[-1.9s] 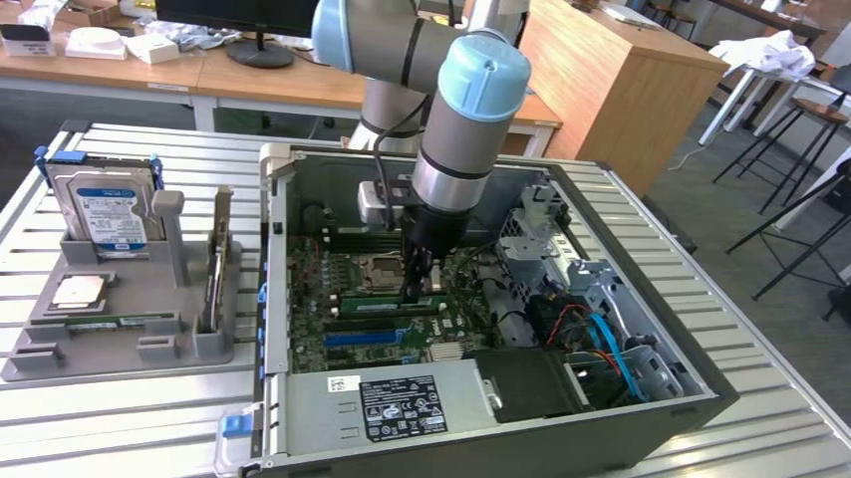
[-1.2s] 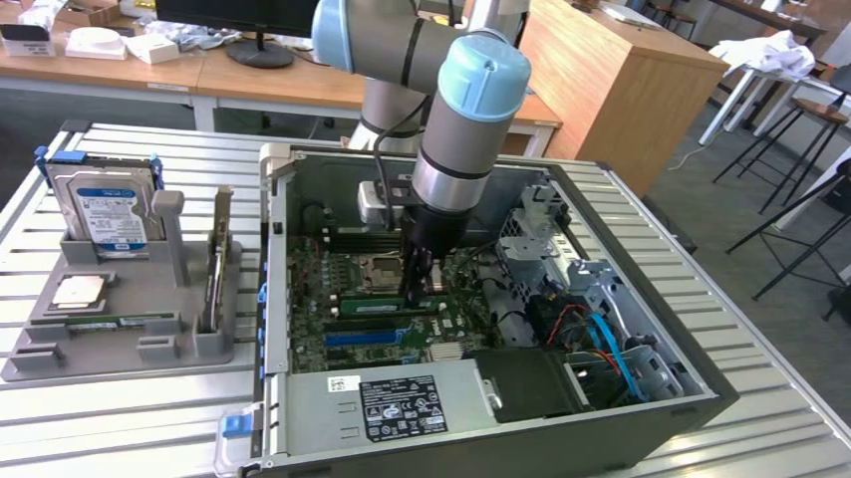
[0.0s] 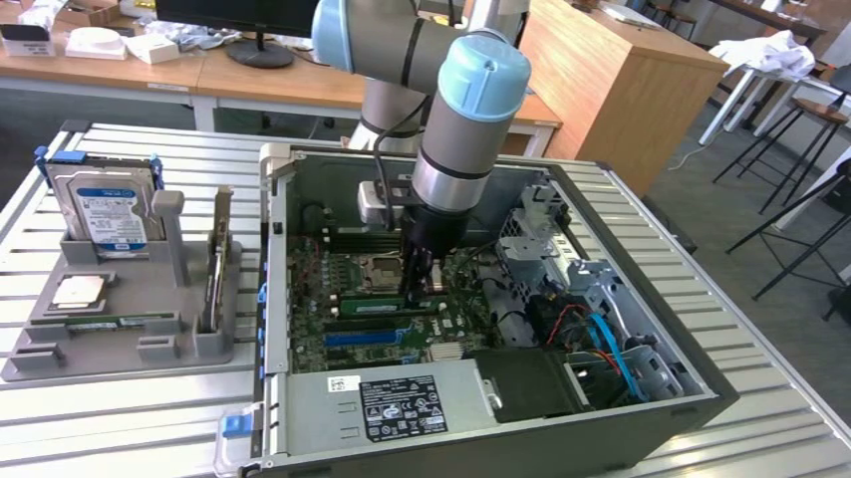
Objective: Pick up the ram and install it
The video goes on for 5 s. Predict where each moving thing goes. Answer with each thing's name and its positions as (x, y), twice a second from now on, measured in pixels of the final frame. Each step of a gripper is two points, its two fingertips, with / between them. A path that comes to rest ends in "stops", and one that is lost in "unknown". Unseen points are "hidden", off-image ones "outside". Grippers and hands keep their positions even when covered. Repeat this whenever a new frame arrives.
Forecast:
black robot gripper: (410, 307)/(404, 295) (410, 305)/(404, 293) (412, 301)/(405, 289) (414, 295)/(407, 282) (415, 288)/(409, 275) (418, 281)/(411, 267) (421, 272)/(413, 260) (424, 264)/(416, 252) (427, 254)/(419, 242) (429, 247)/(421, 234) (430, 240)/(423, 228)

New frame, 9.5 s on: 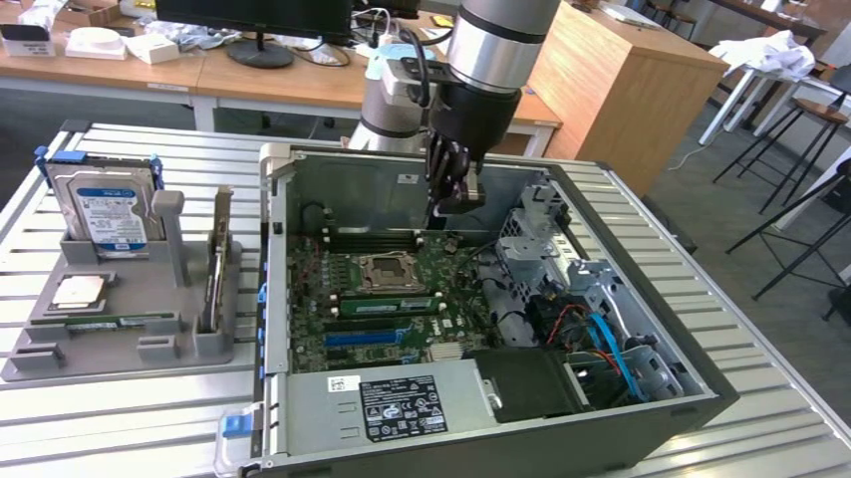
black robot gripper: (435, 228)/(432, 226) (440, 228)/(438, 226) (446, 228)/(443, 226) (451, 228)/(449, 226) (455, 228)/(453, 226) (458, 228)/(456, 226) stops

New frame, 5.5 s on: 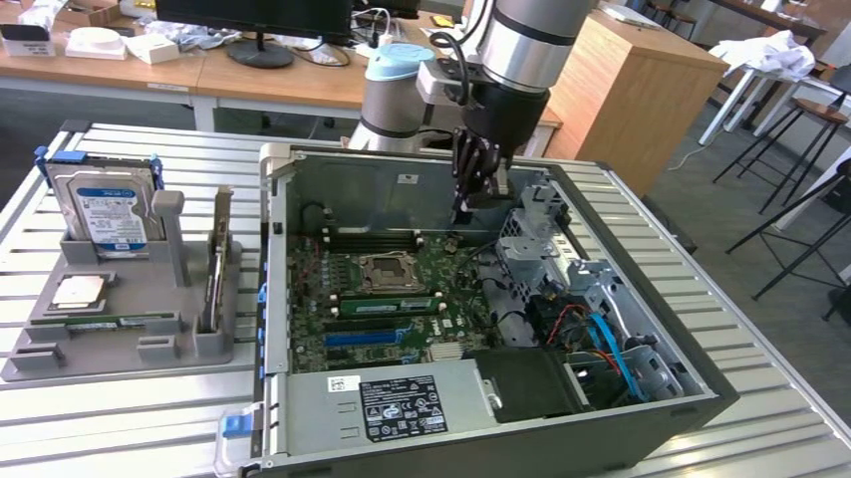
black robot gripper: (460, 223)/(457, 220) (460, 224)/(457, 222) (459, 226)/(457, 223) (459, 227)/(456, 224) (459, 228)/(456, 225) (458, 231)/(455, 228) (457, 234)/(454, 232) (455, 237)/(452, 234) (454, 239)/(451, 237) stops

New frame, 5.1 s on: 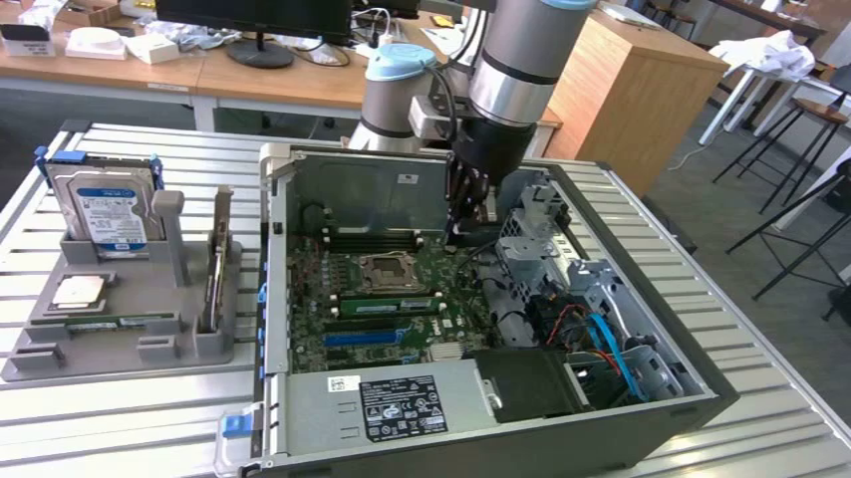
black robot gripper: (453, 244)/(451, 242) (452, 247)/(449, 244) (452, 249)/(449, 246) (451, 251)/(448, 248) (449, 254)/(447, 251) (449, 257)/(446, 254) (448, 259)/(445, 257) (447, 262)/(445, 259) stops

